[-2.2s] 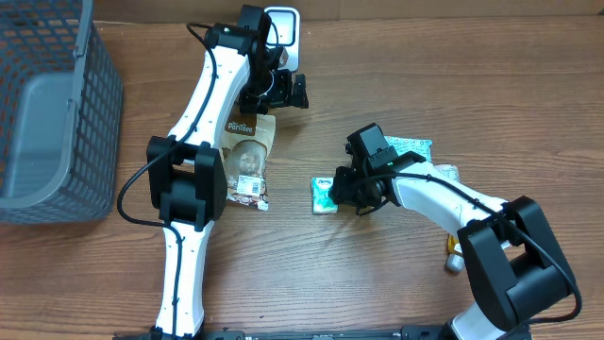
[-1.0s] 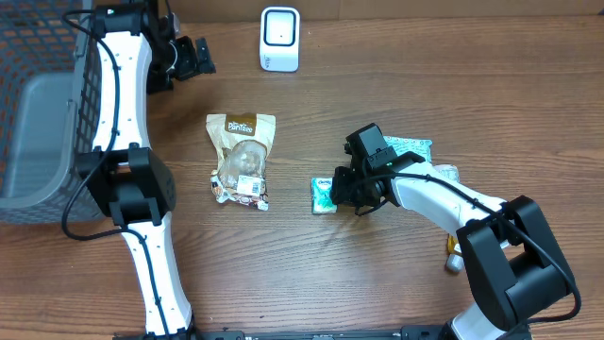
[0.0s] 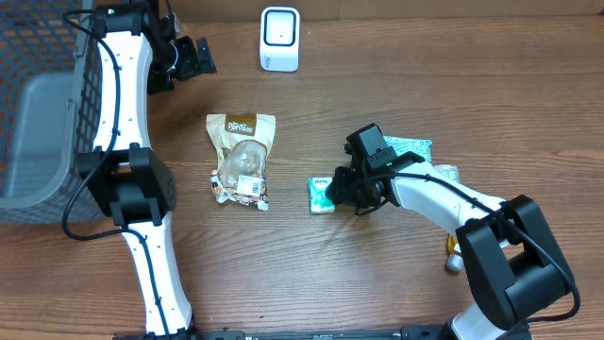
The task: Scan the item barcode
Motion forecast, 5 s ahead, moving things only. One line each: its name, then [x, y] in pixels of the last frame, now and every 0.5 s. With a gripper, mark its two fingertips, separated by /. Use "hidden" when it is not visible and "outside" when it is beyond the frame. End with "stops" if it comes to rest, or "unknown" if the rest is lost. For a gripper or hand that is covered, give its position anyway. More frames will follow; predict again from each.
small teal tissue pack: [322, 195] [322, 195] [322, 195] [322, 195] [313, 196] [298, 204] [304, 212] [311, 222] [316, 230] [315, 228] [313, 222]
robot's right gripper: [330, 195]/[339, 197] [327, 192]/[339, 195] [326, 196]/[338, 198] [329, 196]/[332, 197] [322, 195]/[322, 195] [308, 201]/[308, 201] [314, 207]/[314, 207] [325, 218]/[325, 218] [329, 221]/[329, 221] [328, 219]/[328, 219] [326, 214]/[326, 214]

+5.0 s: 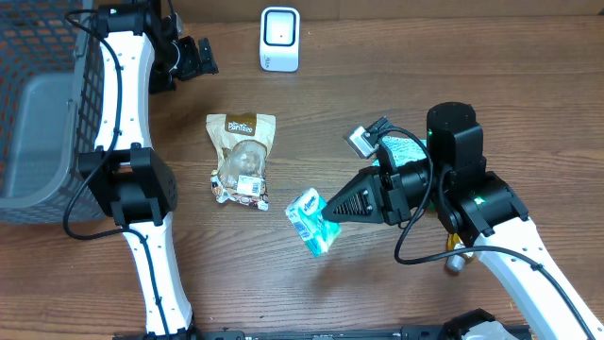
small teal tissue pack: [313, 222] [306, 199] [326, 181] [331, 178] [334, 176] [335, 176] [336, 177] [336, 177] [336, 177] [340, 172] [351, 99]
robot's right gripper: [326, 214]/[326, 214] [320, 195]/[320, 195] [343, 178]/[343, 178] [347, 174]/[347, 174] [346, 176]/[346, 176] [347, 177]/[347, 177] [347, 177]/[347, 177] [347, 177]/[347, 177] [347, 177]/[347, 177] [350, 177]/[350, 177] [373, 84]/[373, 84]

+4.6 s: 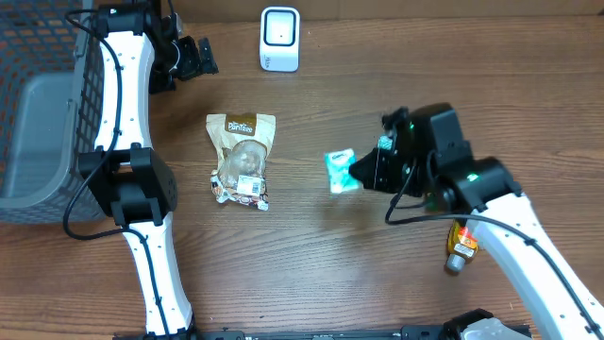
small teal tissue pack: [342, 171] [353, 81] hidden hidden [334, 84] [335, 84] [334, 84] [332, 85] [331, 86] [328, 85] [308, 61]
robot's right gripper: [354, 170]/[354, 170] [374, 63]/[374, 63] [330, 23]/[330, 23] [297, 25]/[297, 25] [316, 67]/[325, 64] [368, 61]/[384, 59] [333, 71]/[348, 65] [335, 87]/[351, 83] [335, 82]/[347, 79] [328, 89]/[337, 87] [326, 57]/[326, 57]

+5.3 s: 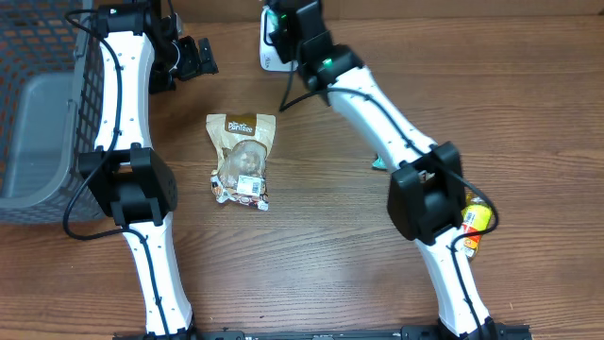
small teal tissue pack: [277, 19] hidden [393, 100] [399, 143] [404, 181] [404, 193] stops
robot's left gripper: [177, 86]/[216, 70] [177, 86]/[216, 70] [177, 86]/[216, 70] [177, 86]/[216, 70] [177, 86]/[216, 70] [177, 86]/[216, 70] [177, 83]/[216, 67] [179, 87]/[218, 70] [193, 119]/[222, 110] [198, 142]/[226, 137] [180, 157]/[213, 153]
robot's right gripper: [288, 20]/[288, 20] [299, 28]/[299, 28] [353, 56]/[353, 56] [411, 148]/[411, 148] [393, 152]/[434, 159] [408, 119]/[456, 131] stops

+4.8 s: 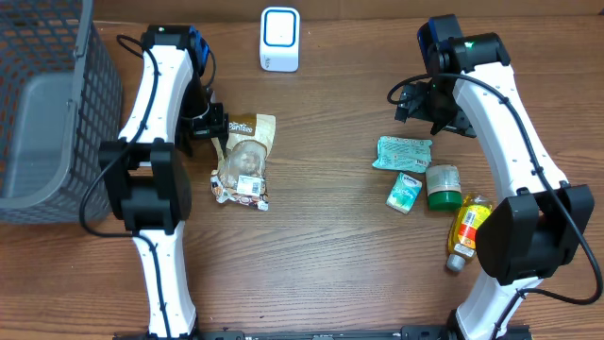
tan and brown snack pouch: [242, 161] [242, 161] [242, 161] [242, 161] [242, 161] [242, 161] [242, 161] [239, 161] [245, 172] [249, 178] [249, 178]
robot's left gripper: [193, 156]/[223, 152] [172, 158]/[214, 151] [190, 186]/[226, 181] [208, 209]/[240, 202] [226, 202]/[252, 196] [211, 158]/[239, 153] [212, 172]/[243, 166] [208, 174]/[240, 167] [225, 197]/[253, 189] [213, 181]/[249, 172] [206, 170]/[248, 161]

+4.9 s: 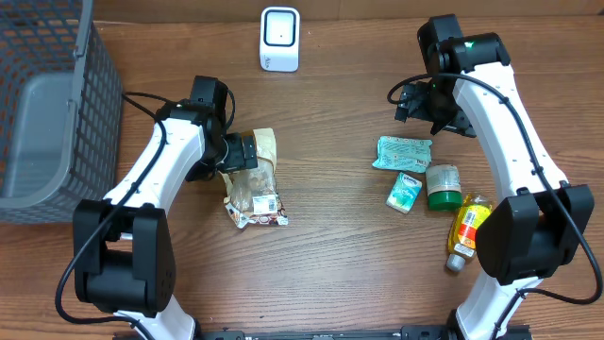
tan and brown snack pouch: [249, 178] [249, 178] [249, 178] [249, 178] [249, 178] [249, 180] [249, 181] [249, 185] [242, 184] [240, 175] [273, 159]
robot's left gripper: [207, 173]/[249, 163] [199, 168]/[241, 159] [201, 164]/[239, 157] [202, 169]/[239, 162] [201, 173]/[241, 165] [200, 179]/[242, 170] [203, 186]/[245, 177] [211, 186]/[252, 177] [238, 185]/[244, 183] [240, 169]/[240, 169] [275, 152]/[275, 151]

